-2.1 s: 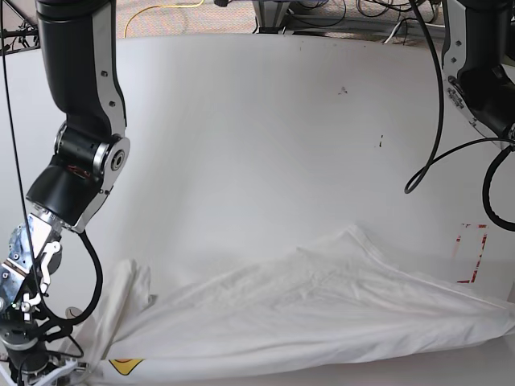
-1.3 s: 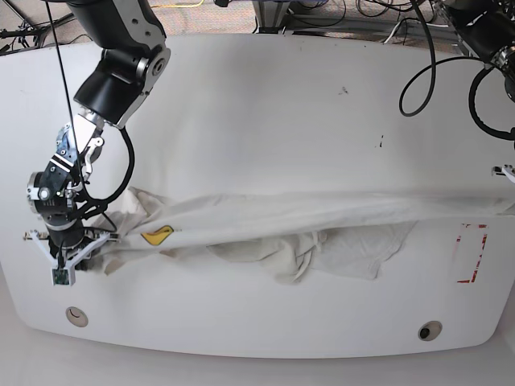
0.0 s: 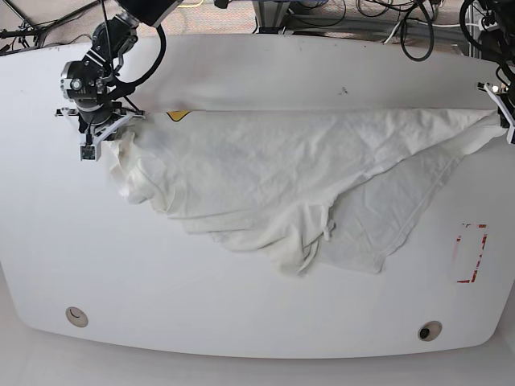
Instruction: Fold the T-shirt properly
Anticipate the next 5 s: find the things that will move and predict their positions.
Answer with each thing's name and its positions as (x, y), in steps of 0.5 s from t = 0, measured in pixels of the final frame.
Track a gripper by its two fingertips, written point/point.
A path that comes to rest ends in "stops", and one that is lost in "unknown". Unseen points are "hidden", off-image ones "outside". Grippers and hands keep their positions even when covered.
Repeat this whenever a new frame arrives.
white printed T-shirt: (295, 175) (296, 175) (298, 164) (303, 158) stops
robot's left gripper: (507, 132)/(506, 131) (507, 131)/(505, 131) (507, 105)/(506, 105) (504, 88)/(503, 88) stops
robot's right gripper: (108, 139)/(106, 139) (113, 135)/(111, 134) (116, 130)/(114, 130) (117, 129)/(114, 129) (117, 129)/(114, 129) (117, 129)/(115, 129) (129, 137)/(88, 133) (146, 179)/(101, 184) (199, 212)/(158, 224) (225, 221)/(188, 231) (223, 219)/(187, 228)

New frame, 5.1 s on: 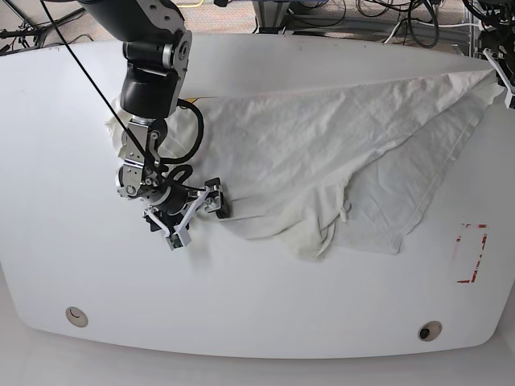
white printed T-shirt: (303, 158) (301, 157) (300, 156) (297, 154) (294, 157) (294, 177) (270, 216) (278, 283) (288, 325) (294, 351) (289, 324)
robot's left gripper: (504, 89)/(503, 89) (504, 89)/(503, 89) (504, 90)/(503, 89) (499, 90)/(498, 90) (502, 116)/(501, 116) (498, 207)/(497, 207) (495, 284)/(494, 284) outside outside outside outside
robot's right gripper: (225, 217)/(189, 226) (224, 216)/(195, 223) (206, 210)/(204, 210) (196, 205)/(194, 206) (186, 207)/(184, 208) (154, 232)/(153, 233) (115, 294)/(113, 295) (97, 378)/(95, 379) outside outside outside

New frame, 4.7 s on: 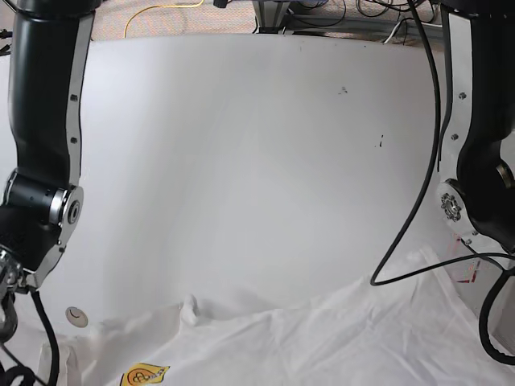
white printed T-shirt: (294, 352) (286, 306) (286, 241) (282, 199) (277, 173) (273, 166) (270, 165) (267, 166) stops
robot's left gripper: outside outside outside (511, 157)/(510, 157) (497, 122)/(496, 121) (485, 123)/(484, 123) (484, 143)/(483, 142) (483, 157)/(482, 157) (471, 185)/(470, 185) (465, 178)/(463, 176) (469, 202)/(444, 187)
robot's right gripper: outside (41, 336)/(39, 337) (81, 223)/(80, 223) (101, 156)/(100, 157) (119, 103)/(118, 103) (121, 83)/(119, 83) (123, 81)/(121, 81) (125, 80)/(123, 80) (124, 80)/(122, 81) (124, 80)/(122, 81) (128, 82)/(127, 82)

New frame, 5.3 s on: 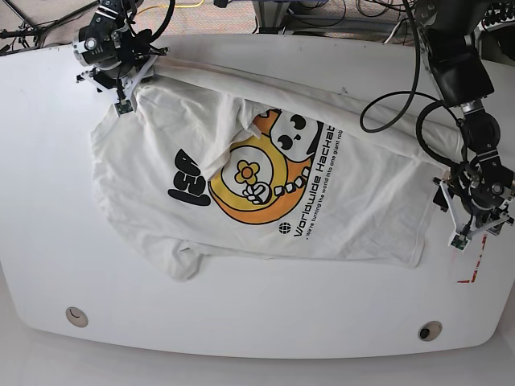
white printed T-shirt: (263, 168) (266, 170) (266, 168) (266, 168) (266, 168) (266, 168) (265, 167) (265, 166) (278, 154) (283, 145) (285, 140)
robot's left gripper: (473, 227)/(446, 213) (491, 206)/(462, 196) (509, 165)/(480, 158) (508, 178)/(480, 174) (487, 179)/(460, 175) (473, 164)/(447, 158) (465, 167)/(440, 162) (454, 155)/(449, 153) (471, 112)/(466, 110) (477, 87)/(472, 85) (498, 111)/(470, 100)
robot's right gripper: (144, 81)/(125, 85) (159, 104)/(115, 111) (133, 98)/(97, 99) (141, 78)/(106, 78) (144, 72)/(110, 72) (145, 71)/(111, 72) (145, 72)/(111, 72) (128, 74)/(121, 74) (125, 79)/(118, 81) (120, 74)/(111, 76) (132, 77)/(96, 87)

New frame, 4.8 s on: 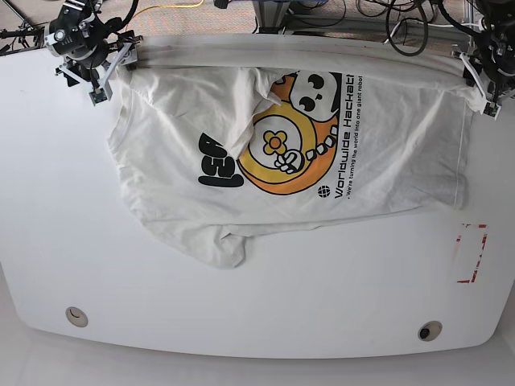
robot's left gripper: (488, 96)/(471, 89) (501, 129)/(472, 117) outside/(492, 142) outside/(499, 145) outside/(498, 138) outside/(496, 135) outside/(496, 132) outside/(495, 132) outside/(489, 133) (513, 141)/(485, 132) (513, 137)/(485, 129)
robot's right gripper: (129, 69)/(98, 79) (126, 95)/(92, 101) (155, 116)/(121, 126) (206, 122)/(173, 141) (243, 130)/(210, 155) (256, 136)/(225, 160) (253, 138)/(238, 150) (245, 147)/(243, 148) (239, 163)/(237, 165) (225, 184)/(223, 185) (220, 191)/(218, 192)

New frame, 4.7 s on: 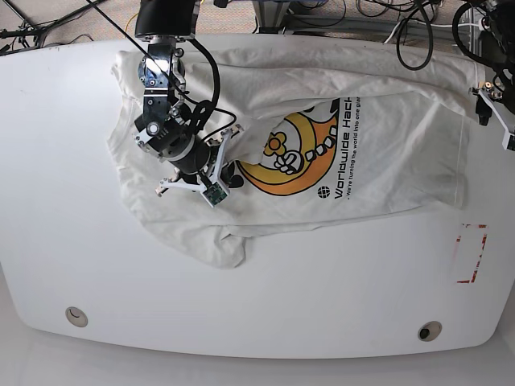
robot's left gripper: (513, 139)/(485, 130) (513, 137)/(485, 128) (513, 138)/(485, 128) (473, 146)/(443, 134) (450, 113)/(421, 100) (480, 109)/(451, 98) (480, 104)/(453, 96) (480, 107)/(454, 99) (483, 110)/(456, 99) stops
robot's right gripper: (225, 185)/(223, 186) (219, 198)/(217, 199) (217, 197)/(212, 201) (190, 201)/(147, 217) (175, 151)/(146, 160) (169, 114)/(154, 119) (145, 100)/(131, 105) (121, 93)/(106, 97) (125, 102)/(109, 107) (178, 141)/(163, 148) (206, 162)/(192, 169)

